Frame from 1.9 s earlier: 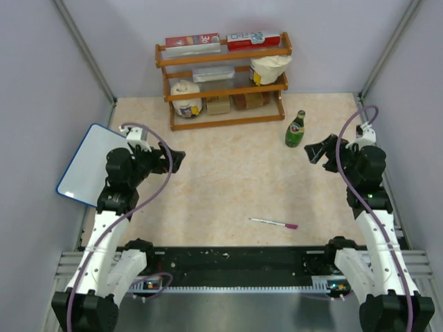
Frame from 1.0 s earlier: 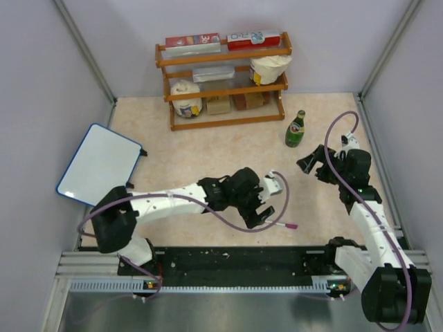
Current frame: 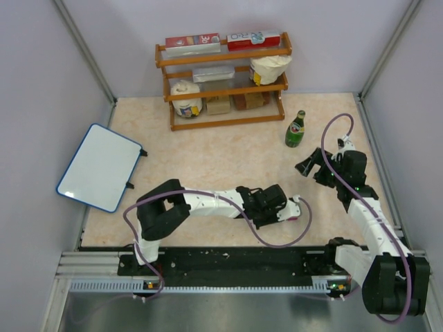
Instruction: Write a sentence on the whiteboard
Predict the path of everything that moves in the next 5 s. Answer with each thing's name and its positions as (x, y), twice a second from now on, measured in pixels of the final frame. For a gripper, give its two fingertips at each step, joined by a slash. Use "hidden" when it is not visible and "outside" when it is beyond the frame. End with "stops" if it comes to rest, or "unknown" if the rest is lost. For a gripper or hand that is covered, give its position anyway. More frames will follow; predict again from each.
white marker with magenta cap: (274, 220) (249, 202) (240, 169) (242, 166) (243, 163) (240, 161) (241, 161) (242, 163) (242, 164) (243, 164) (251, 163)
robot's left gripper: (265, 222)/(265, 222) (239, 207)/(239, 207) (234, 178)/(234, 178) (237, 176)/(237, 176) (239, 179)/(242, 182) (238, 180)/(238, 180) (238, 183)/(238, 183) (237, 185)/(237, 185) (237, 186)/(237, 186) (233, 177)/(238, 190) (209, 170)/(226, 178)
robot's right gripper: (297, 166)/(314, 173) (293, 166)/(311, 172) (244, 165)/(254, 161) (236, 159)/(237, 159) (237, 157)/(238, 157) (237, 160)/(249, 155) (238, 164)/(243, 157) (235, 165)/(236, 162) (235, 167)/(235, 167) (236, 168)/(236, 167) (248, 163)/(249, 163)

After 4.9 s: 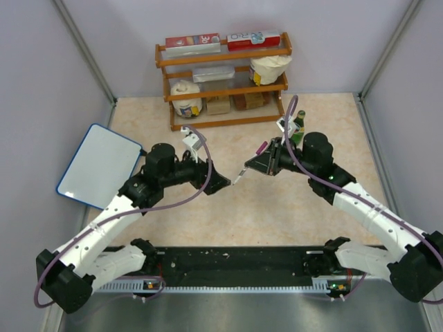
blue-framed whiteboard: (99, 167) (99, 167) (99, 167) (99, 167) (99, 167) (99, 167) (97, 164) (98, 164) (103, 161) (116, 157) (130, 154)
wire easel stand with black feet: (125, 163) hidden hidden hidden (125, 163) (125, 163) (127, 163) (127, 163) (133, 161) (146, 159) (163, 156)
robot's left gripper: (215, 170)/(229, 181) (166, 176)/(189, 170) (140, 191)/(154, 178) (128, 196)/(136, 185) (127, 194)/(134, 186) (125, 192)/(131, 185) (127, 187)/(127, 187) (127, 188)/(128, 187) (131, 186)/(133, 185) (139, 183)/(141, 182) (153, 181)/(155, 180)
robot's right gripper: (246, 162)/(247, 162) (251, 164)/(252, 163) (252, 164)/(253, 164) stops

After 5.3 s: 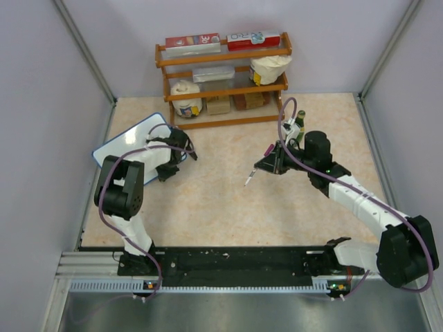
white marker with magenta cap: (259, 165) (260, 166) (260, 166) (260, 166) (260, 166) (260, 166) (250, 158) (226, 142) (203, 140) (201, 141) (200, 143)
blue-framed whiteboard: (139, 153) (148, 153) (153, 154) stops
wire easel stand with black feet: (174, 154) (186, 153) (193, 154) stops
robot's left gripper: (162, 180)/(163, 179) (171, 179)/(173, 179) (179, 178)/(181, 178) (179, 180)/(182, 179) (170, 188)/(188, 186) (171, 171)/(195, 168) (136, 165)/(154, 150) (114, 174)/(128, 155) (112, 172)/(124, 154) stops
robot's right gripper: (255, 164)/(256, 164) (256, 166)/(257, 165) (257, 165)/(257, 165) (257, 166)/(257, 165) (257, 166)/(258, 165) (257, 166)/(257, 165) (250, 158)/(250, 158) (220, 136)/(221, 136) (198, 139)/(199, 139) (198, 142)/(199, 142) (197, 144)/(198, 145)

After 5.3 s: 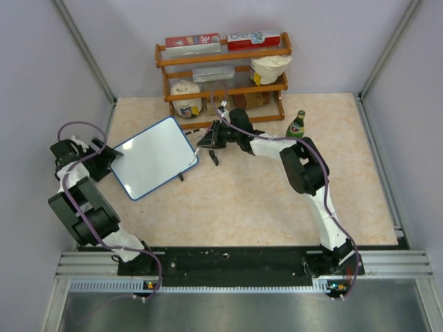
white marker with magenta cap: (199, 145) (199, 145) (201, 140) (207, 141) (214, 139) (215, 142) (218, 148) (228, 159) (234, 158) (235, 159) (236, 161)
blue-framed whiteboard: (152, 158) (157, 155) (163, 149) (167, 148) (169, 146) (179, 148) (184, 149) (190, 151) (189, 146) (191, 132) (191, 125)
wire easel stand with black feet: (195, 154) (197, 149) (202, 142) (202, 138) (199, 135) (200, 130) (200, 128) (199, 126) (199, 126) hidden hidden
robot's left gripper: (111, 170)/(122, 155) (120, 161)/(125, 155) (126, 151)/(127, 150) (133, 150)/(134, 150) (136, 148)/(136, 148) (149, 151)/(150, 150) (153, 153)/(153, 153) (158, 152)/(159, 152) (158, 142)/(159, 142) (159, 129)/(159, 129) (156, 117)/(156, 117)
robot's right gripper: (198, 145)/(198, 146) (198, 145)/(199, 145) (197, 141)/(198, 141) (204, 141)/(204, 141) (211, 140)/(212, 140) (211, 140)/(212, 140) (214, 143)/(215, 144) (224, 158)/(224, 159) (230, 157)/(231, 158) (232, 158)/(232, 159) (233, 161)/(233, 161)

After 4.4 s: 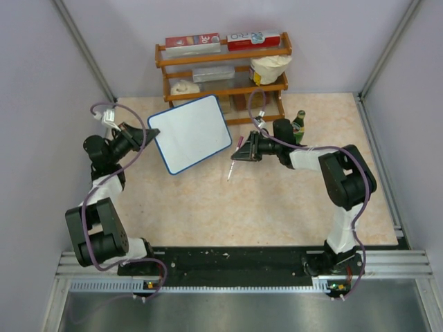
white marker with magenta cap: (235, 158) (236, 161) (236, 163) (238, 163) (244, 161) (251, 165) (254, 170) stops
blue-framed whiteboard: (190, 134) (191, 125) (189, 125) (192, 131) (203, 149) (209, 163) (211, 168) (213, 169) (214, 168) stops
robot's left gripper: (158, 130)/(158, 130) (157, 120)/(157, 120) (156, 113)/(156, 113) (158, 106)/(158, 106) (174, 132)/(174, 132) (177, 149)/(177, 149) (178, 152)/(178, 152) (179, 152)/(180, 152) (184, 151)/(186, 150) (190, 160)/(192, 159) (194, 158)/(195, 158)
robot's right gripper: (231, 158)/(232, 158) (232, 160)/(233, 161) (233, 162)/(234, 162) (234, 163)/(234, 163) (235, 162)/(236, 162) (250, 164)/(251, 165) (250, 169)/(251, 169) (249, 172)/(250, 172) stops

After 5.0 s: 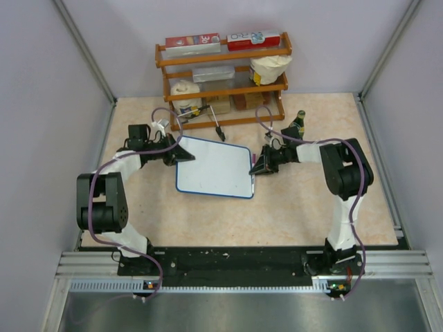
blue-framed whiteboard: (214, 167) (207, 139) (201, 118) (196, 115) (194, 120) (190, 111) (190, 111) (192, 117) (191, 120) (198, 126) (211, 138)
wire easel stand with black feet: (199, 126) hidden (199, 126) (199, 126) (199, 126) (199, 126) (199, 126) (199, 126) (199, 126) (204, 132) (213, 145)
robot's left gripper: (194, 158)/(195, 158) (190, 133)/(190, 133) (181, 110)/(181, 110) (175, 109)/(175, 109) (174, 117)/(175, 117) (173, 113)/(173, 113) (170, 107)/(170, 107) (175, 117)/(175, 117) (174, 120)/(174, 120) (181, 124)/(181, 124) (198, 137)/(198, 137)
robot's right gripper: (249, 174)/(250, 174) (250, 161)/(251, 162) (252, 166)/(252, 167) (252, 170)/(253, 170) (253, 173)/(253, 173) stops

